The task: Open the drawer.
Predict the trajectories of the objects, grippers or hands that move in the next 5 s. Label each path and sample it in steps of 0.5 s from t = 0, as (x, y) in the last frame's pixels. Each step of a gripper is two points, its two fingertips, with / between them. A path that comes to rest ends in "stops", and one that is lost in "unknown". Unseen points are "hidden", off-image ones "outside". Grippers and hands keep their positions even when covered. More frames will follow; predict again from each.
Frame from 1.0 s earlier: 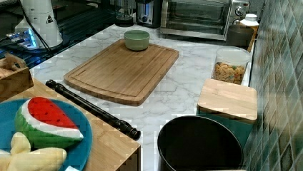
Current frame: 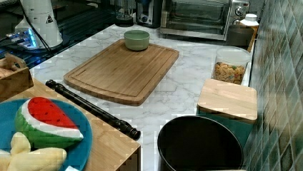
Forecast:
wooden drawer with black handle: (62, 138) (62, 138) (62, 138) (62, 138) (62, 138) (62, 138) (62, 138) (62, 138) (62, 138) (68, 134) (78, 127)
black robot gripper: outside outside (94, 60)/(126, 54) (87, 69)/(120, 62) (75, 85)/(109, 76) (81, 100)/(114, 89) (86, 110)/(117, 98) (88, 113)/(118, 103) (90, 117)/(120, 109) (95, 115)/(125, 105) (105, 108)/(133, 98)

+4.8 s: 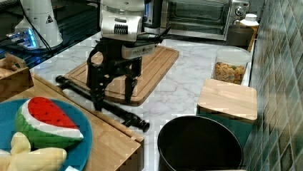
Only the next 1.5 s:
wooden drawer with black handle: (71, 132) (89, 119) (106, 106) (120, 96)
black robot gripper: (98, 113)/(127, 103) (115, 100)/(141, 91) (132, 87)/(155, 80) (146, 77)/(167, 70)

